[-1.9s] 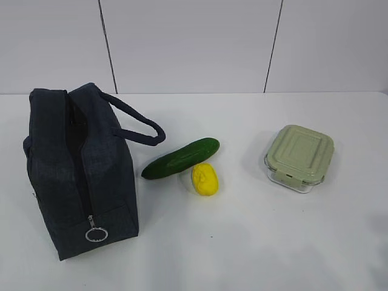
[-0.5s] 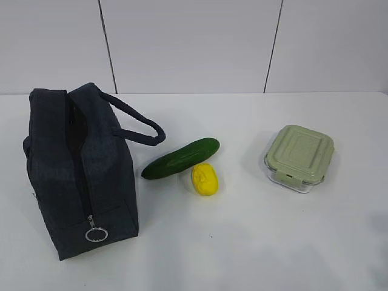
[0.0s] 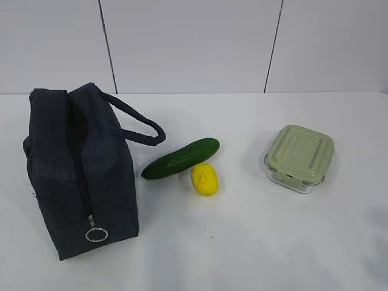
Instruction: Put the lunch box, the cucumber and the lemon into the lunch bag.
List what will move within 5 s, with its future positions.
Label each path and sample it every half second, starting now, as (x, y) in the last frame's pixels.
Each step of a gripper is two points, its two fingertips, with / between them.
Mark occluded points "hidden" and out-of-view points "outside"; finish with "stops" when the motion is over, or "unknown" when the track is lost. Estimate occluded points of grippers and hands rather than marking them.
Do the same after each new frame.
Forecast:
robot's right gripper: outside outside outside (358, 135)/outside (323, 128)/(346, 148) (330, 154)/(349, 171) (321, 152)/(337, 170) (331, 151)/(343, 172) (328, 148)/(339, 171) (328, 143)/(340, 164) (322, 149)/(337, 169)

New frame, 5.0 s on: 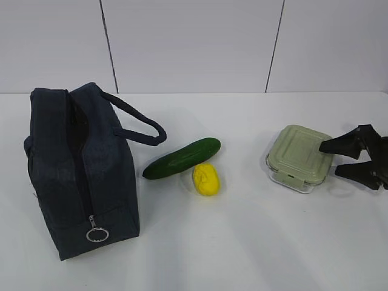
robot's right gripper: (322, 149)/(336, 169) (317, 150)/(331, 169) (310, 152)/(323, 171) (310, 152)/(323, 171) (311, 153)/(322, 170) (312, 155)/(322, 170) (312, 154)/(322, 168) (312, 154)/(321, 168) (312, 154)/(321, 167) (311, 155)/(320, 168) (308, 154)/(316, 167)

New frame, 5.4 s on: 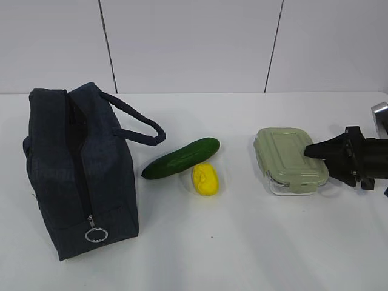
dark blue lunch bag: (82, 172) (82, 172) (82, 172) (82, 172) (82, 172) (82, 172) (82, 172) (82, 172) (83, 171) (82, 173) (73, 178)
green-lidded glass lunch box: (290, 161) (291, 158) (291, 156) (295, 146) (299, 133) (302, 127) (302, 127) (301, 128) (302, 127) (304, 124) (294, 112)
robot's left gripper: outside outside outside outside outside outside outside/(5, 100) (18, 116)/(36, 99) (50, 113)/(52, 111) (53, 117)/(53, 117) (40, 113)/(40, 113)
robot's right gripper: (307, 152)/(313, 164) (305, 154)/(312, 166) (305, 154)/(312, 166) (311, 135)/(317, 149) (316, 122)/(322, 136) (318, 115)/(325, 129) (318, 115)/(325, 129) (318, 115)/(325, 129) (318, 115)/(325, 129) (320, 109)/(327, 124) (327, 95)/(334, 112)

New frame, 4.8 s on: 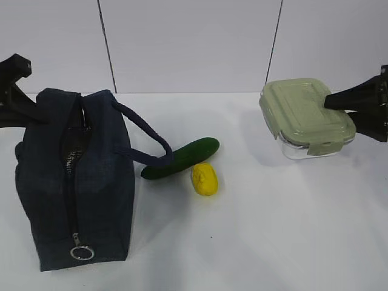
dark blue lunch bag: (76, 179) (69, 177) (61, 176) (62, 168) (66, 160) (73, 156) (75, 155) (74, 157) (68, 163) (77, 161) (87, 157)
green-lidded glass lunch box: (307, 118) (276, 104) (244, 89) (204, 83) (165, 79) (138, 76) (112, 94) (110, 105) (115, 114) (112, 137) (103, 161)
robot's left gripper: (47, 118)/(47, 118) (43, 105)/(43, 105) (37, 109)/(37, 109) (38, 103)/(38, 103) (40, 95)/(40, 95) (55, 95)/(55, 95) (55, 94)/(55, 94) (55, 93)/(55, 93) (59, 92)/(59, 92) (64, 88)/(64, 88) (63, 88)/(63, 88)
robot's right gripper: (324, 103)/(331, 119) (313, 92)/(320, 110) (263, 72)/(274, 90) (218, 62)/(233, 81) (180, 60)/(197, 79) (154, 54)/(174, 75) (131, 76)/(153, 93) (124, 82)/(147, 95) (126, 98)/(149, 107) (105, 89)/(128, 96) (83, 110)/(106, 115)

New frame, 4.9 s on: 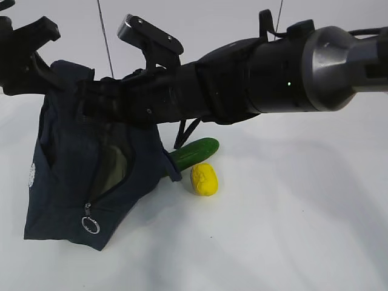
dark blue lunch bag: (89, 156) (82, 160) (79, 161) (77, 162) stops
green-lidded glass lunch box: (106, 159) (92, 166) (89, 168) hidden hidden hidden hidden hidden hidden hidden hidden
robot's left gripper: (65, 87)/(65, 87) (55, 94)/(55, 94) (53, 94)/(53, 94) (46, 97)/(46, 97) (44, 98)/(44, 98) (41, 97)/(41, 97) stops
robot's right gripper: (86, 109)/(109, 114) (76, 105)/(100, 107) (114, 120)/(131, 115) (168, 136)/(179, 125) (183, 126)/(196, 104) (179, 108)/(202, 100) (199, 111)/(225, 123) (203, 133)/(225, 151) (193, 127)/(213, 144) (191, 135)/(212, 151) (193, 141)/(213, 156)

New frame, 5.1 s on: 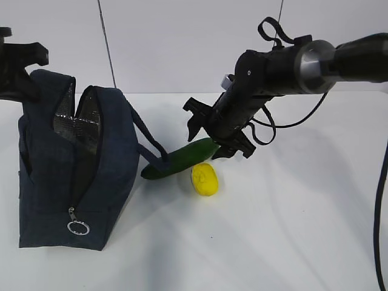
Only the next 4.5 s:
green cucumber: (181, 158) (182, 159) (184, 157) (181, 140) (177, 123) (177, 105) (177, 87) (161, 76) (98, 102) (100, 126)
robot's left gripper: (40, 96)/(40, 96) (39, 96)/(39, 96) (39, 96)/(39, 96) (38, 95)/(38, 95) (38, 95)/(38, 95) (37, 95)/(37, 95) (36, 95)/(36, 95) (39, 90)/(39, 90) (48, 89)/(48, 89) (52, 89)/(52, 89)
robot's right gripper: (192, 140)/(212, 155) (191, 141)/(211, 156) (192, 141)/(207, 153) (187, 135)/(201, 148) (185, 108)/(200, 120) (206, 72)/(225, 80) (217, 68)/(238, 76) (148, 43)/(170, 57) (85, 61)/(112, 72) (83, 89)/(108, 96)

